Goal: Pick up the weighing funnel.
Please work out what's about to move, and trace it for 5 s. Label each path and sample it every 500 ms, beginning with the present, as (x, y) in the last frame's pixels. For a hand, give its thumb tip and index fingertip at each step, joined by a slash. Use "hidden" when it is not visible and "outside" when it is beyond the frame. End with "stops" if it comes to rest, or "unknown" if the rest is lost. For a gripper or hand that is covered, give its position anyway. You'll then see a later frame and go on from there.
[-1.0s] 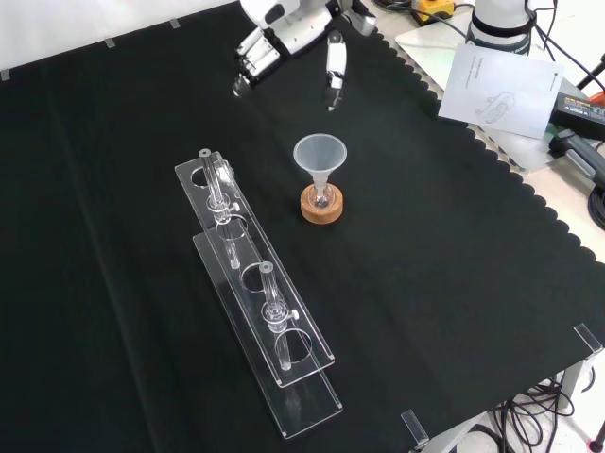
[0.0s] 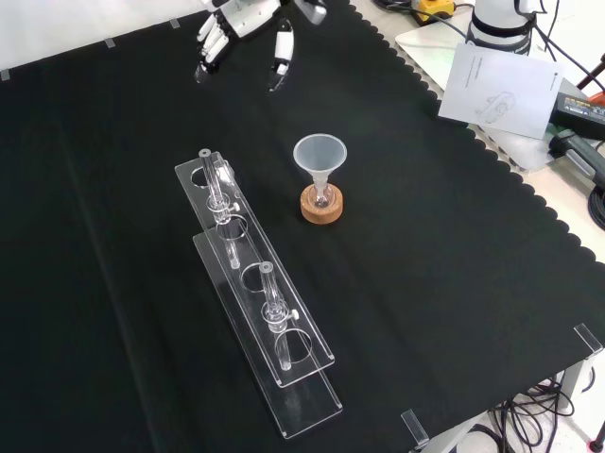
white five-fingered robot hand: (271, 90)/(199, 80) (262, 115)/(194, 112) (256, 143)/(194, 145) (255, 152)/(195, 154) (253, 161)/(197, 164) (252, 169)/(199, 171) (249, 171)/(199, 175) (245, 170)/(199, 174) (243, 170)/(200, 173) (241, 172)/(201, 175) (240, 176)/(204, 177)

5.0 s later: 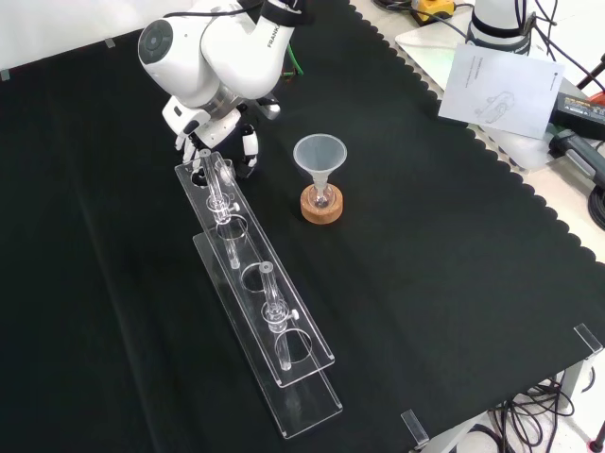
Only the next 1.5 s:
small clear glass weighing funnel: (226, 174) (227, 173) (224, 163) (221, 148)
white five-fingered robot hand: (240, 176)/(204, 177) (240, 177)/(207, 176) (240, 168)/(206, 165) (239, 153)/(203, 151)

